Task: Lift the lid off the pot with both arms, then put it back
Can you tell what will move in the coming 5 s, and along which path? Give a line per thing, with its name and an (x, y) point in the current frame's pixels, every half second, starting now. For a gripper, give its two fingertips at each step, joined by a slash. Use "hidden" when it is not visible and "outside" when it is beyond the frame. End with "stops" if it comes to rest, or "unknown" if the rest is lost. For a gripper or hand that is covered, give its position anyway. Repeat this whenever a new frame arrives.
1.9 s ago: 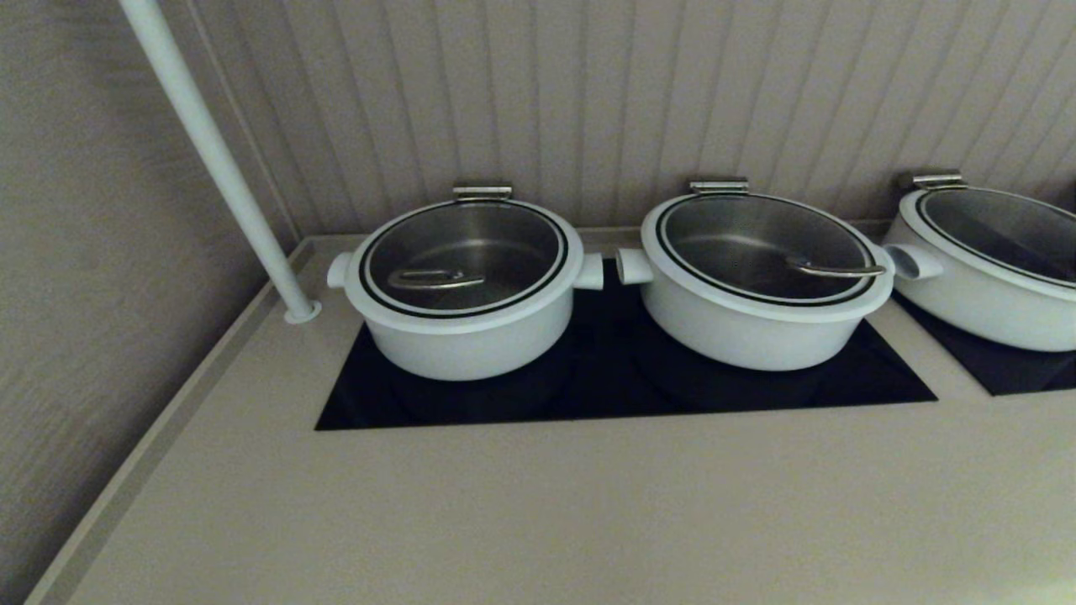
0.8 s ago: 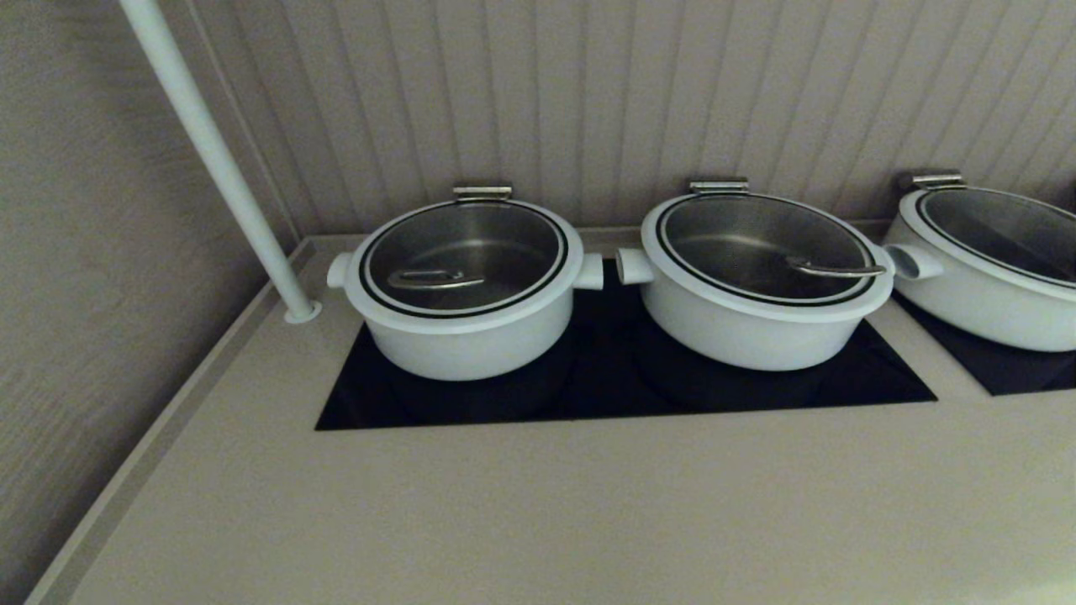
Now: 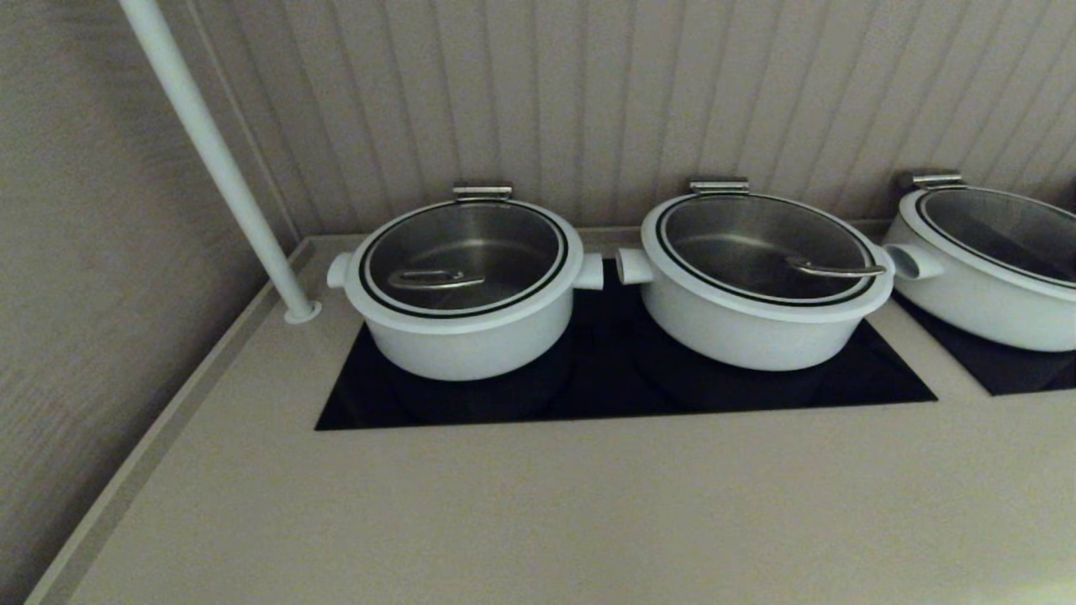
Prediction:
robot's left gripper: outside outside outside outside (101, 390)/(104, 393) (235, 355)/(237, 357) (334, 337)/(336, 339) (393, 329)/(395, 331) (420, 350)/(422, 352) (448, 350)/(450, 352) (463, 333)/(465, 335)

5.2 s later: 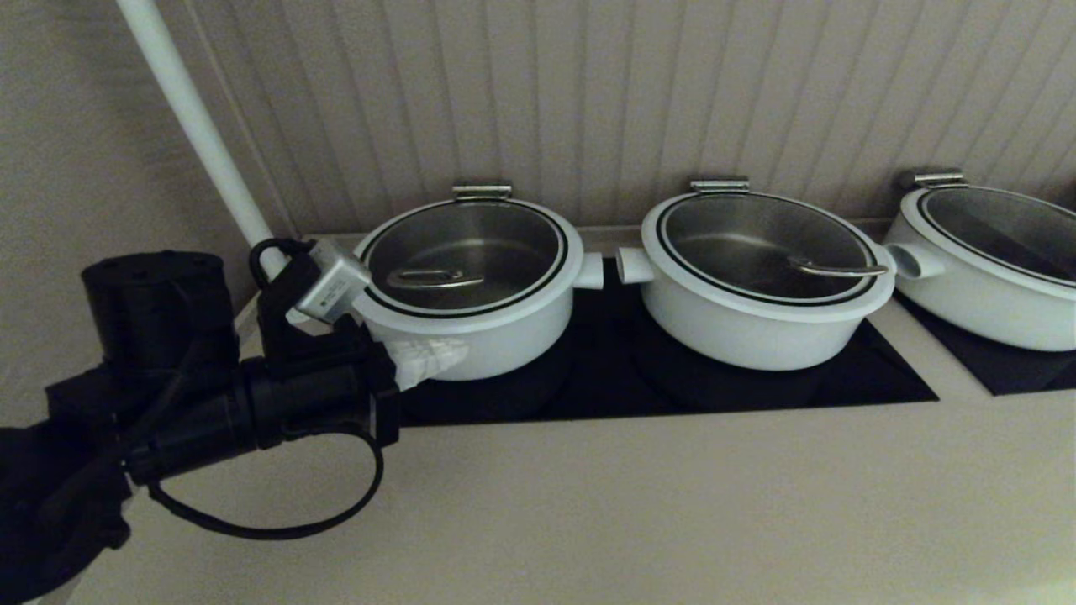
robot's left gripper: (467, 337)/(469, 339) (471, 327)/(472, 329) (468, 323)/(470, 325) (466, 310)/(468, 312) (465, 305)/(467, 306) (442, 278)/(444, 279) (430, 292)/(433, 293) (417, 303)/(419, 304) (418, 297)/(421, 298) (425, 297)/(427, 298) (435, 303)/(437, 305)

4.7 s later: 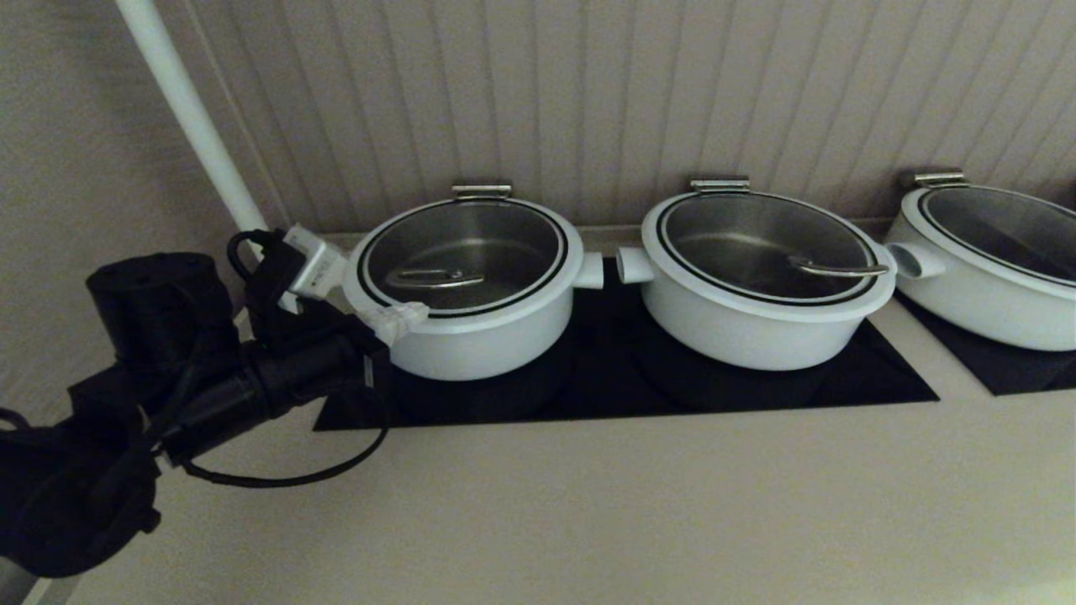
glass lid with white rim: (464, 262) (464, 262) (464, 262) (464, 262) (464, 262) (464, 261) (464, 258) (464, 254) (464, 249) (464, 244) (462, 239)
robot's left gripper: (426, 300)/(428, 301) (440, 304)/(443, 305) (447, 294)/(449, 295) (453, 293)/(455, 294) (460, 290)/(462, 291) (465, 280)/(467, 281) (456, 271)/(458, 272) (455, 254)/(457, 255) (452, 242)/(454, 243) (450, 228)/(452, 229) (453, 221)/(455, 222)

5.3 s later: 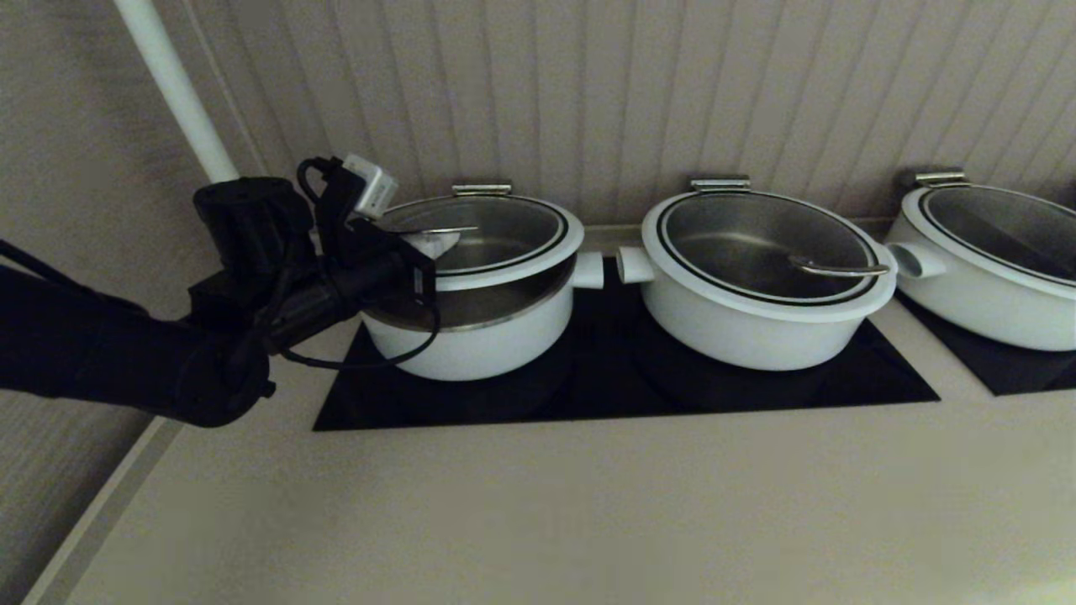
robot's left gripper: (454, 222)/(456, 223) (453, 224)/(455, 225) (454, 222)/(456, 223) (455, 217)/(456, 218) (456, 220)/(458, 221) (457, 213)/(459, 214) (458, 212)/(460, 213) (458, 207)/(460, 207) (455, 193)/(457, 194) stops
robot's right gripper: outside outside outside (1010, 442)/(1013, 439) (908, 430)/(911, 426) (817, 386)/(819, 383) (724, 337)/(726, 334) (667, 316)/(668, 313) (636, 303)/(638, 300) (598, 307)/(600, 304) (585, 315)/(587, 313)

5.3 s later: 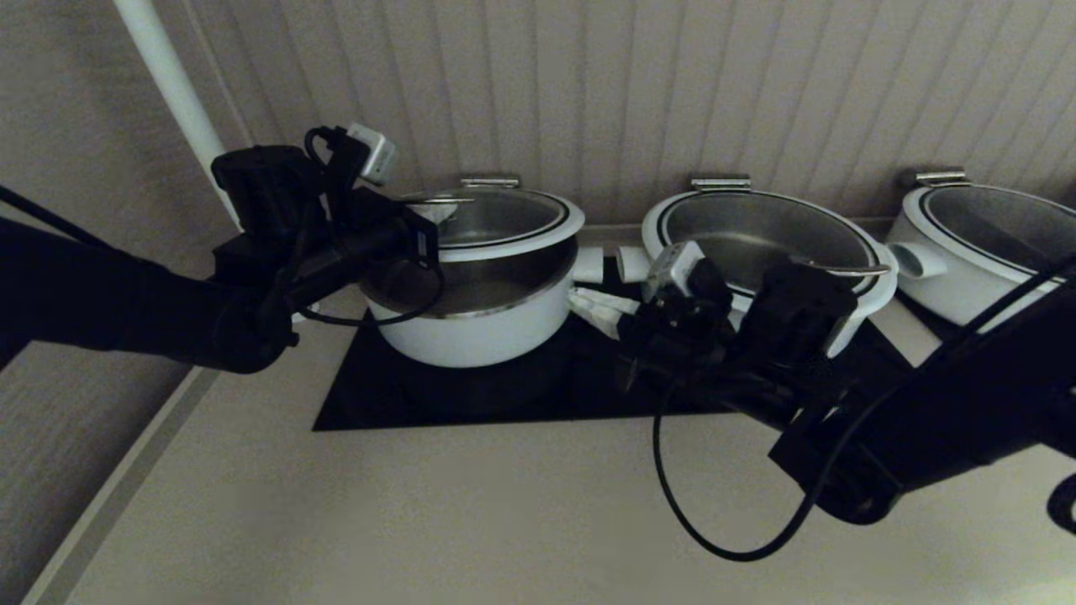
robot's left gripper: (448, 190)/(450, 191) (445, 190)/(447, 190) (443, 190)/(445, 191) (443, 190)/(445, 191) (443, 189)/(444, 190) (443, 189)/(445, 190) (442, 188)/(444, 189) (438, 199)/(440, 200) (418, 200)/(420, 200) (387, 207)/(389, 208) (370, 199)/(373, 200)
robot's right gripper: (574, 303)/(576, 301) (566, 299)/(568, 297) (554, 287)/(556, 285) (546, 282)/(548, 280) (544, 274)/(546, 272) (539, 256)/(541, 255) (532, 242)/(534, 240) (532, 242)/(534, 240) (533, 240)/(534, 238) stops

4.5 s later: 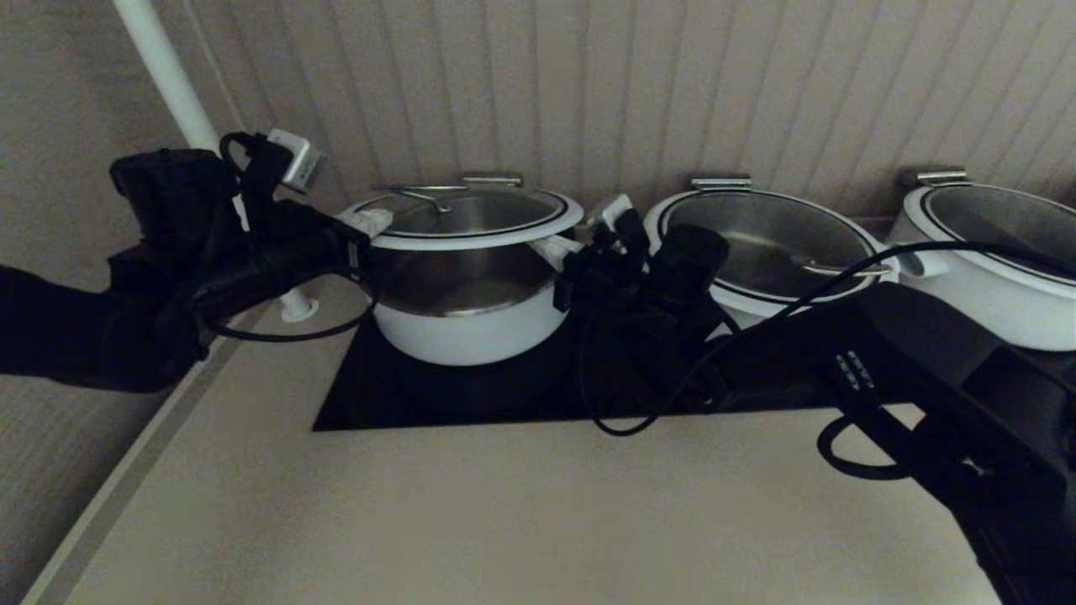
glass lid with white rim: (462, 215) (461, 214) (461, 213) (461, 212) (460, 211) (460, 210) (459, 208) (459, 204) (459, 201) (458, 193) (457, 188)
robot's left gripper: (385, 206)/(388, 207) (370, 199)/(372, 199) (352, 203)/(355, 204) (336, 227)/(339, 228) (338, 261)/(340, 262) (367, 249)/(369, 250) (393, 238)/(395, 239) (403, 231)/(405, 232) (409, 214)/(412, 215) (411, 196)/(413, 196) (411, 189)/(414, 190)

